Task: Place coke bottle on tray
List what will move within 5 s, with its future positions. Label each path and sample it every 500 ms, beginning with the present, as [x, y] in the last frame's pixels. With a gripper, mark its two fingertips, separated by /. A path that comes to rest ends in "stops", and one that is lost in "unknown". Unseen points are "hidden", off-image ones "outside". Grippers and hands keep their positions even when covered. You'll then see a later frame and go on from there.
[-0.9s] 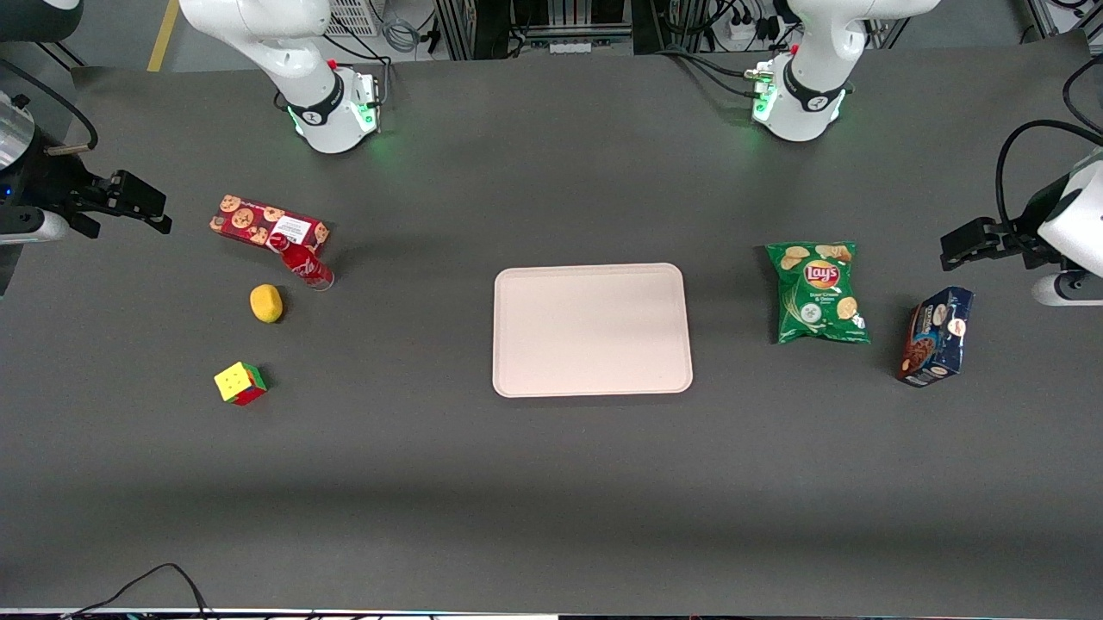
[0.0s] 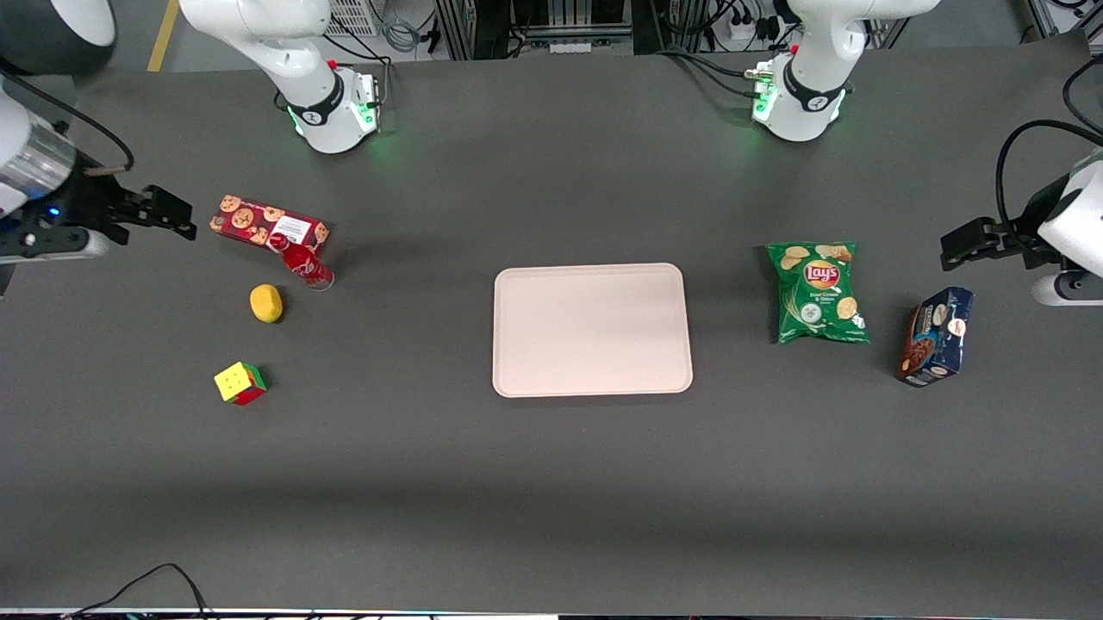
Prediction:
red coke bottle: [302, 262] [302, 262] [302, 262] [302, 262] [302, 262] [301, 262] [300, 262] [281, 262] [303, 268] [405, 280] [493, 293]
gripper: [131, 240]/[193, 236] [206, 249]/[258, 244] [239, 250]/[286, 243] [245, 249]/[292, 242] [254, 251]/[300, 242] [271, 251]/[293, 247] [275, 251]/[291, 248] [251, 246]/[268, 243] [264, 243]/[285, 240] [363, 260]/[384, 258] [494, 271]/[513, 272]

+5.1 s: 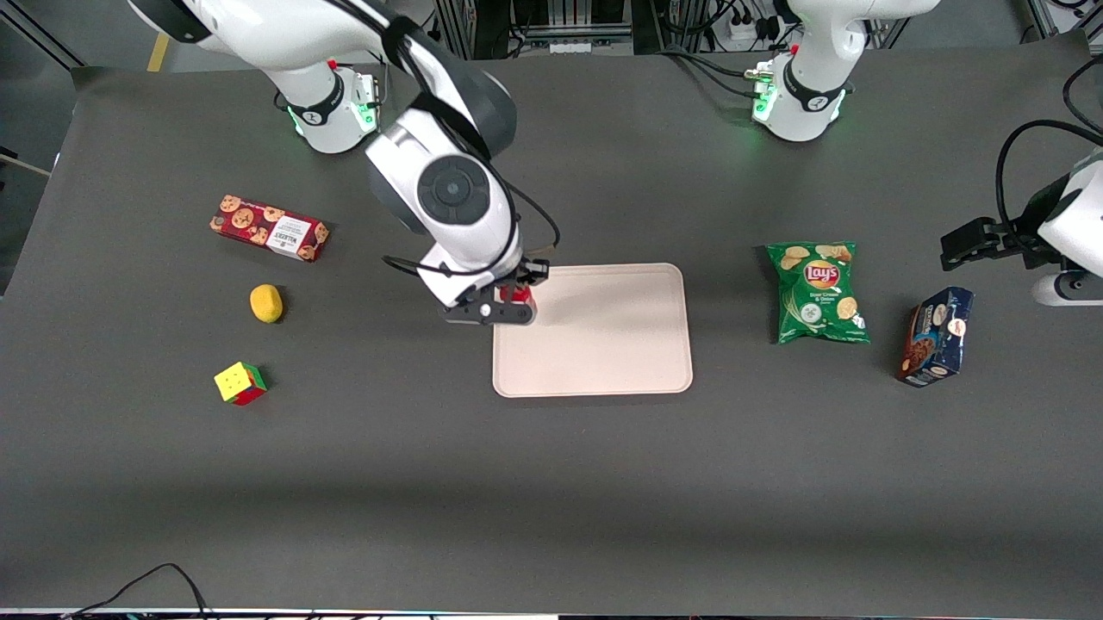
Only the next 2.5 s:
red coke bottle: [514, 296] [526, 319] stops
gripper: [504, 282]/[523, 283] [519, 308]/[537, 309] [515, 310]/[533, 311] [512, 314]/[531, 315] [494, 315]/[543, 321] [376, 335]/[430, 344]

